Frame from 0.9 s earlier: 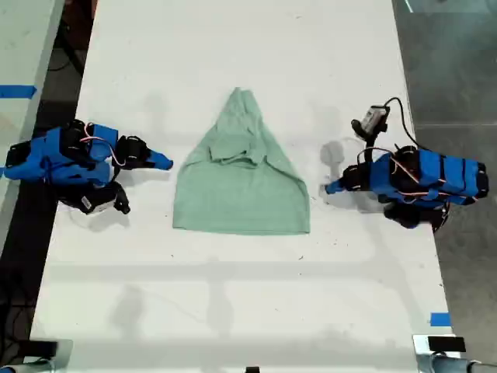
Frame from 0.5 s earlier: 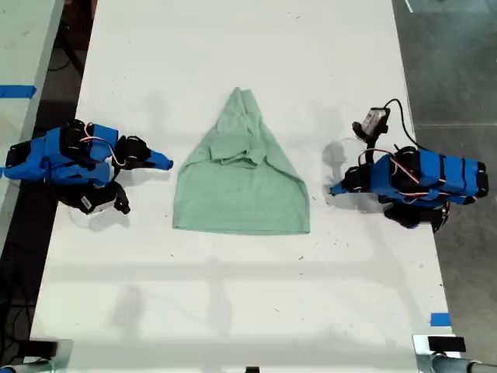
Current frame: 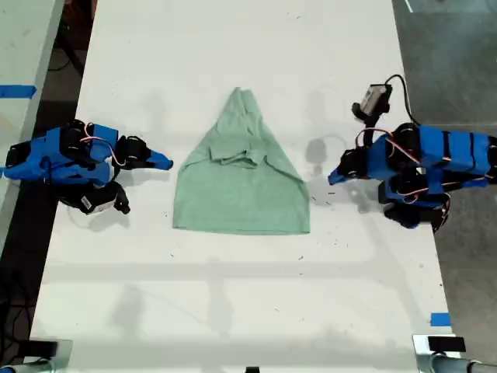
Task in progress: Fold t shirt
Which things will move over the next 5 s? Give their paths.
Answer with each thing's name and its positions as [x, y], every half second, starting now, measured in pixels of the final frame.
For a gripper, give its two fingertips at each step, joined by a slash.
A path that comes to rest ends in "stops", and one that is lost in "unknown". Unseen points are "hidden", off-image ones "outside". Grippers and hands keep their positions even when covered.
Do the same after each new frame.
robot's right gripper: [332, 182]/[331, 182] [314, 194]/[299, 193] [309, 197]/[303, 197] [300, 187]/[299, 187] [264, 187]/[263, 187] [248, 195]/[239, 198] [277, 180]/[267, 183] [331, 188]/[330, 188] [332, 196]/[332, 196] stops

